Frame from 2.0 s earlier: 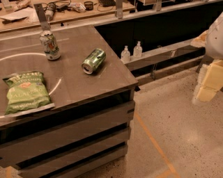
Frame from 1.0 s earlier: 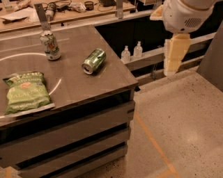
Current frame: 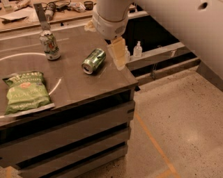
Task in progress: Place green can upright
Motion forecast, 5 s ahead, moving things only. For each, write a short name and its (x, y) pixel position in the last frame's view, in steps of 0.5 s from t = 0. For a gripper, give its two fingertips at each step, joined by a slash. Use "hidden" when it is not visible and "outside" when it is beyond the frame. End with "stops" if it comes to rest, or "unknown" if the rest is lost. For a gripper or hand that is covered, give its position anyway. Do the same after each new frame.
green can: (94, 61) (94, 61) (94, 61) (94, 61) (94, 61) (94, 61) (94, 62) (91, 59) (88, 56) (89, 49) (89, 42)
robot gripper: (85, 29)/(121, 68) (74, 39)/(111, 73) (70, 43)/(108, 74) (69, 46)/(109, 73) (71, 52)/(113, 72) (73, 60)/(108, 74) (78, 67)/(100, 75) (76, 63)/(95, 71) (73, 58)/(91, 67) (73, 50)/(91, 61) (72, 41)/(91, 54)

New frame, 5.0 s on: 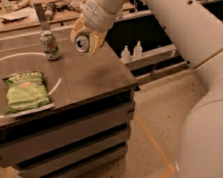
green can: (89, 42) (89, 43) (87, 43) (83, 46) (81, 50) (82, 56) (86, 63) (92, 67) (93, 70) (92, 70) (88, 69)
robot gripper: (72, 41)/(91, 54) (72, 41)/(90, 55) (70, 39)/(84, 56) (67, 37)/(74, 57) (66, 38)/(69, 58) (69, 42)/(70, 60) (75, 47)/(74, 65) (82, 51)/(80, 69) (86, 53)/(82, 70) (86, 53)/(82, 67) (84, 52)/(80, 65)

